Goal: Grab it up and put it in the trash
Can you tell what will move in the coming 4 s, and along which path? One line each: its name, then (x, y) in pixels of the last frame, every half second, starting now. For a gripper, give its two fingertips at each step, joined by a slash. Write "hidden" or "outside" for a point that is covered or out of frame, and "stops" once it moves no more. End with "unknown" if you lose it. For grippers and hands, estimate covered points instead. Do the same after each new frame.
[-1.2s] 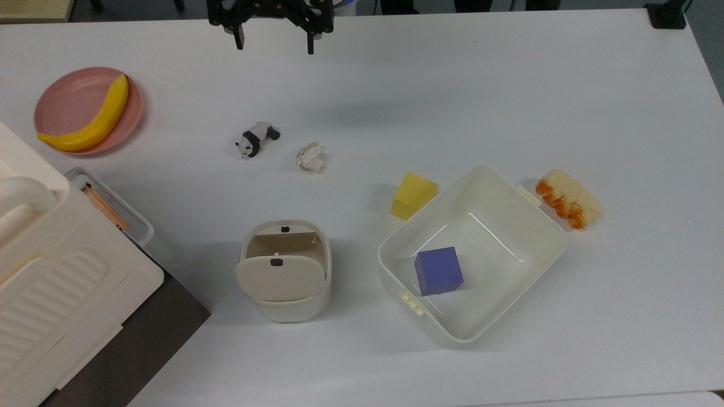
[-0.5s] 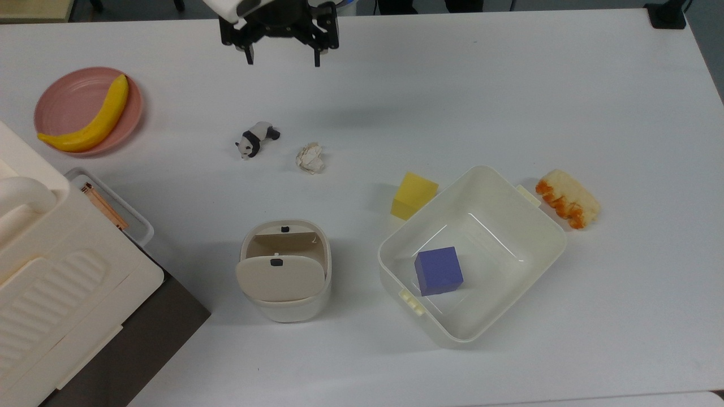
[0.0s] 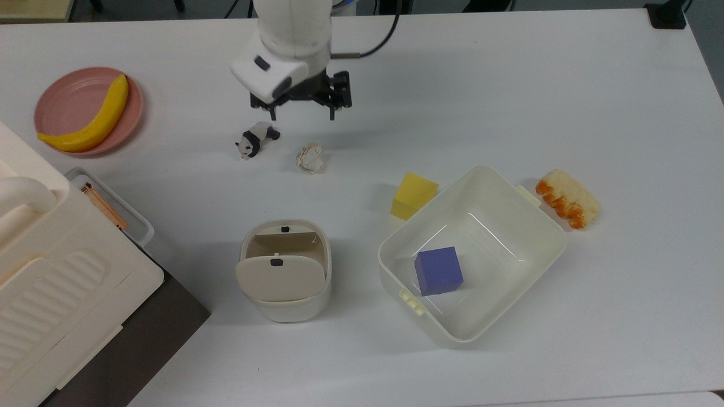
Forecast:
crumpled white paper ball: (311, 158) (311, 158) (312, 161) (308, 171) (290, 194) (282, 246) (294, 261) stops
gripper: (276, 114)/(329, 115) (288, 143)/(335, 142) (299, 162)/(326, 162) (303, 171)/(312, 171) (280, 191)/(291, 192) (251, 224)/(297, 227) (247, 195)/(309, 199) (257, 103)/(317, 106) (254, 52)/(314, 56)

